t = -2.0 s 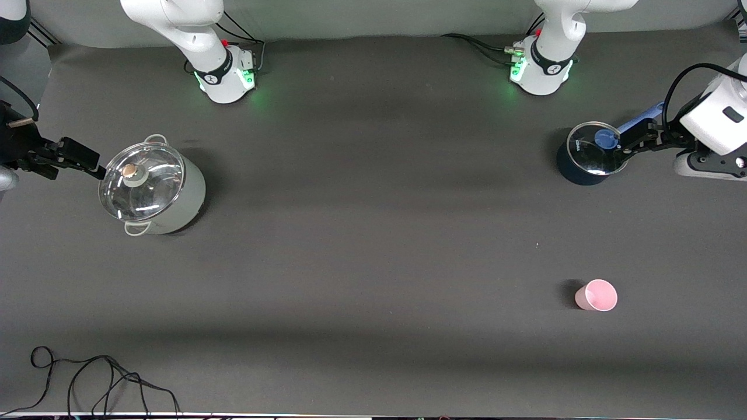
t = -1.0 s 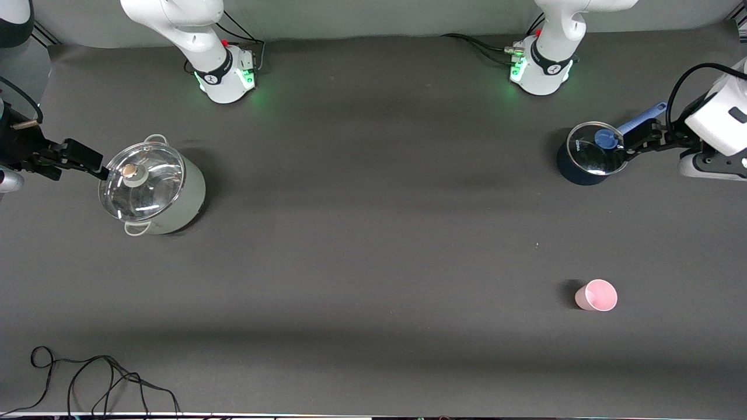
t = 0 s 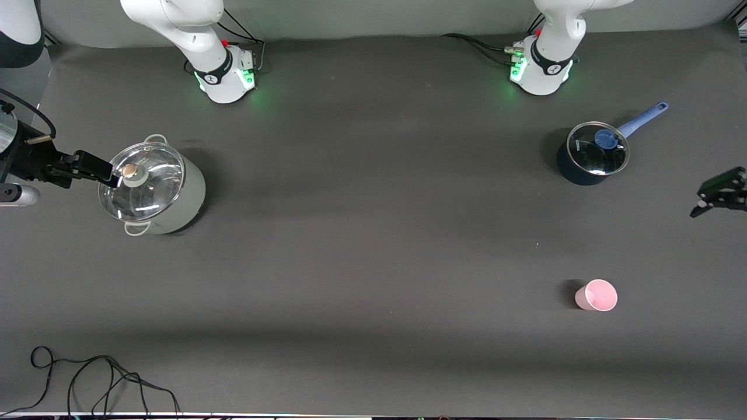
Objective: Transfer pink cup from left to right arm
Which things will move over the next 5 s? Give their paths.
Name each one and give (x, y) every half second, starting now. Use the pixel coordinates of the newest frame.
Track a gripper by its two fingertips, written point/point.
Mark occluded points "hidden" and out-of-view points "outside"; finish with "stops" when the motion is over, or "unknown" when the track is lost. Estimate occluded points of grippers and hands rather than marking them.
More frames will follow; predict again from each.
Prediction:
pink cup: (596, 295) (596, 295) (596, 295) (596, 295) (596, 295) (594, 296) (592, 296) (590, 295) (588, 294) (577, 291) (541, 286)
robot's left gripper: (694, 216)/(746, 250) (688, 243)/(718, 283) (653, 263)/(672, 300) (626, 265)/(644, 297) (604, 264)/(619, 295) (587, 270)/(602, 301) (583, 276)/(600, 307) (577, 278)/(595, 308) (574, 281)/(592, 309) (573, 286)/(586, 307) (566, 295)/(580, 318)

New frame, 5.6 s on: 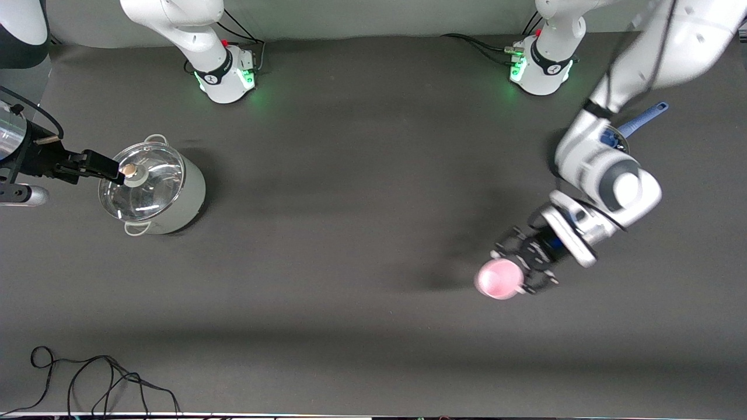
pink cup: (500, 279) (444, 235) (389, 191) (359, 168) (359, 168) (358, 168) (352, 169) (345, 170) (330, 173) (245, 183) (144, 185)
robot's left gripper: (488, 271)/(505, 295) (399, 204)/(415, 229) (359, 165)/(375, 191) (354, 160)/(369, 186) (353, 159)/(368, 185) (353, 159)/(369, 186) (352, 159)/(368, 185) (350, 156)/(365, 182) (360, 160)/(384, 197) (414, 218)/(445, 250) (450, 252)/(483, 280)
robot's right gripper: (79, 180)/(121, 180) (99, 168)/(132, 179) (169, 129)/(195, 152) (242, 96)/(263, 128) (310, 108)/(333, 141) (328, 123)/(352, 156) (337, 141)/(351, 161) (344, 154)/(346, 156) (326, 165)/(327, 166) (230, 176)/(232, 177) (123, 180)/(125, 181)

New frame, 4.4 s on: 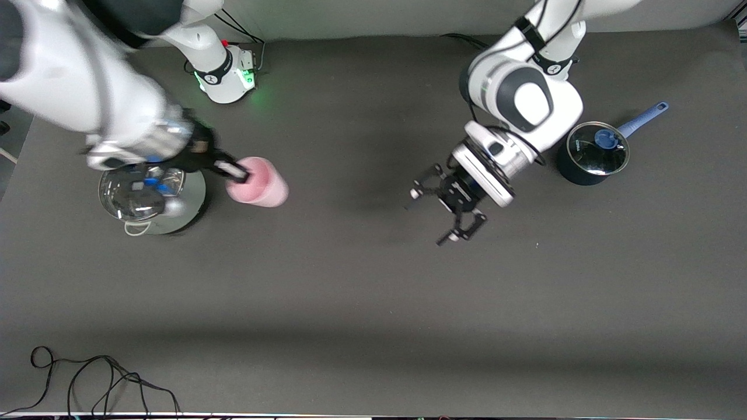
pink cup: (258, 183) (145, 181) (138, 213) (161, 226) (183, 238) (197, 246) stops
robot's left gripper: (407, 212)/(437, 244) (449, 251)/(482, 279) (463, 262)/(496, 288) (478, 277)/(509, 297) (490, 282)/(519, 298) (529, 252)/(559, 267) (585, 205)/(619, 221) (621, 192)/(664, 205) (627, 181)/(675, 189) (616, 171)/(667, 181) (618, 172)/(668, 179)
robot's right gripper: (245, 177)/(247, 178) (130, 180)/(132, 180) (126, 213)/(127, 213) (158, 235)/(159, 235) (178, 244)/(180, 244) (190, 246)/(191, 246) (179, 247)/(198, 248) (135, 222)/(169, 219) (62, 166)/(106, 160) (61, 169)/(107, 165) (66, 169)/(111, 168)

